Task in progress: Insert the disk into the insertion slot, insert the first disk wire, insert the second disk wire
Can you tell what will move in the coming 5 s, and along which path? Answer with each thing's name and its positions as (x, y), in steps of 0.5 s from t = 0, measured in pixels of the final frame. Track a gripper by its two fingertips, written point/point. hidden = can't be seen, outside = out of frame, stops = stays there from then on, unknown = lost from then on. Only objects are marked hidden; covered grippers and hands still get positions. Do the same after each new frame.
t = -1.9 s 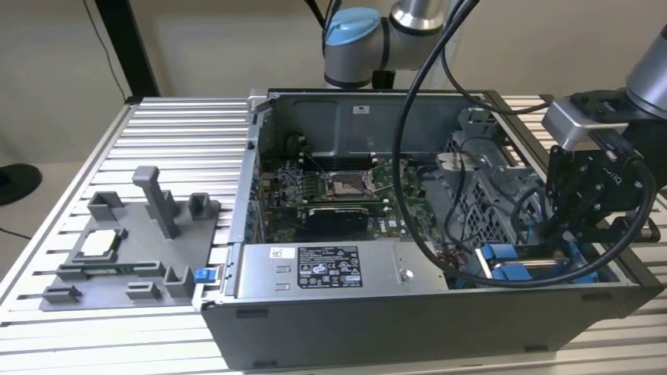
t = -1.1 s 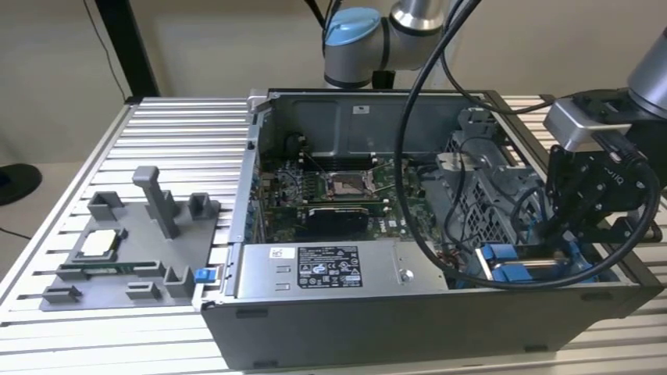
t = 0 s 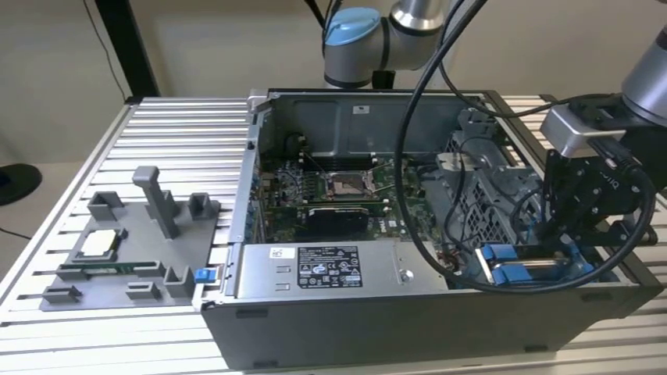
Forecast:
gripper: (547, 244)/(547, 244) (546, 246)/(546, 246) (547, 244)/(547, 244) (556, 232)/(556, 232) (566, 219)/(566, 219) (572, 218)/(572, 218) (583, 217)/(583, 217) (586, 218)/(586, 218) (583, 219)/(583, 219) (567, 184)/(616, 245) (561, 184)/(609, 244)

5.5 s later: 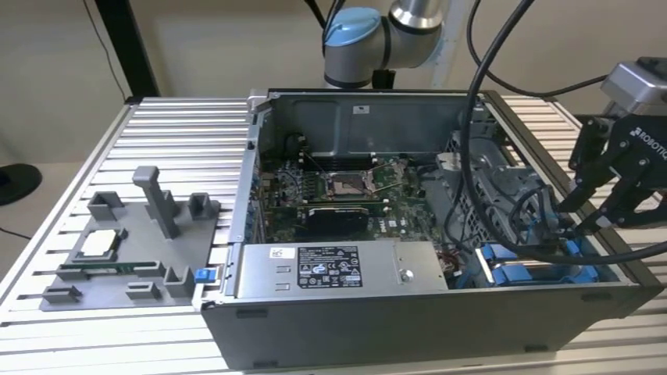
gripper: (559, 185)/(607, 245) (556, 187)/(602, 246) (556, 187)/(602, 247) (556, 188)/(601, 248) (556, 188)/(602, 248) (556, 188)/(602, 248) (567, 219)/(573, 226) (569, 223)/(569, 223) (569, 223)/(569, 223) (570, 222)/(570, 222) (574, 212)/(574, 212)

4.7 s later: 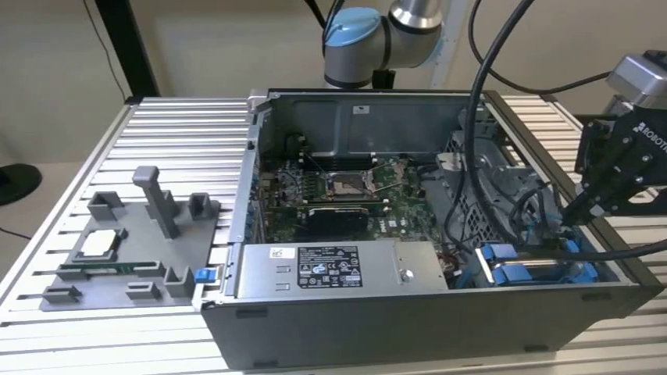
black disk cable with connector: (538, 198) (535, 195) (533, 193) (531, 194) (528, 196) (526, 197) (524, 198) stops
gripper: (572, 218)/(572, 218) (572, 211)/(572, 211) (560, 211)/(560, 211) (548, 213)/(548, 213) (545, 215)/(545, 215) (544, 218)/(544, 218) (544, 221)/(544, 221) (544, 223)/(544, 223) stops

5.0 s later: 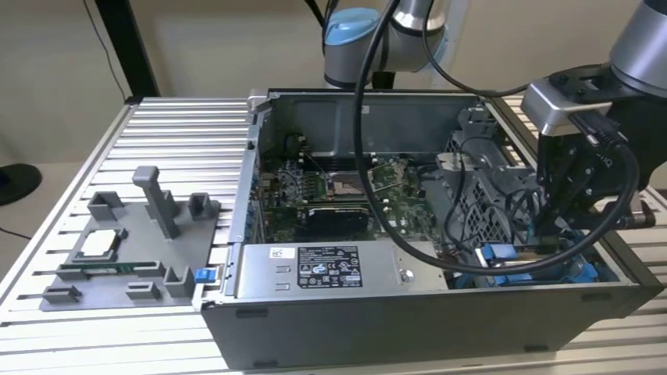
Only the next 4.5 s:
gripper: (544, 227)/(544, 227) (543, 229)/(543, 229) (542, 230)/(542, 230) (541, 232)/(541, 232) (542, 233)/(542, 233) (541, 234)/(541, 234) (541, 236)/(541, 236) stops

